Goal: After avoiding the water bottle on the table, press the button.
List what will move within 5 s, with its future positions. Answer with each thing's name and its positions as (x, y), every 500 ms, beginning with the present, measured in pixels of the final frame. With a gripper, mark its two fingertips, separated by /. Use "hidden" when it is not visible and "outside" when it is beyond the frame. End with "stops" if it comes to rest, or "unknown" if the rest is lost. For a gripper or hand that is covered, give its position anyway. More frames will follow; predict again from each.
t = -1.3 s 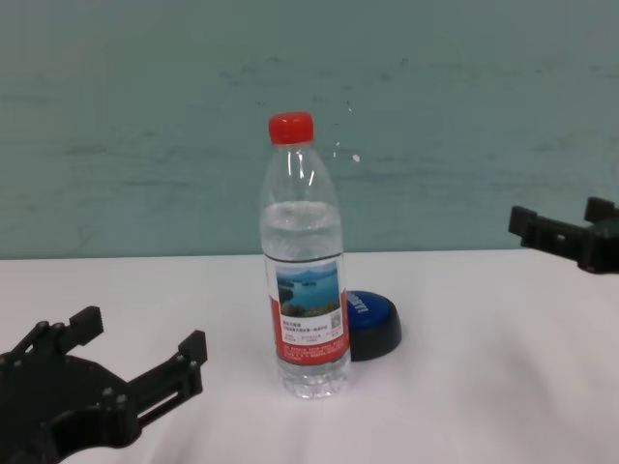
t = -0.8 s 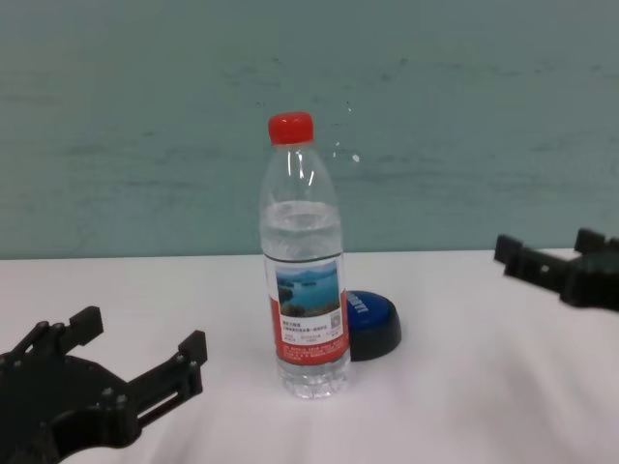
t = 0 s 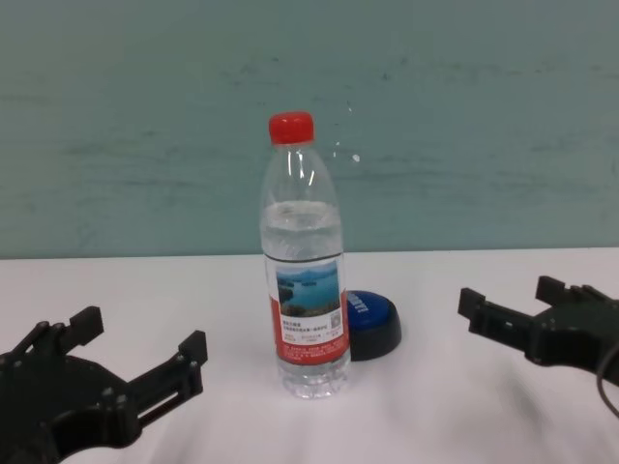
robot's right gripper: (469, 275)/(543, 266) (469, 279)/(546, 267) (477, 301)/(554, 287) (479, 316)/(554, 302) stops

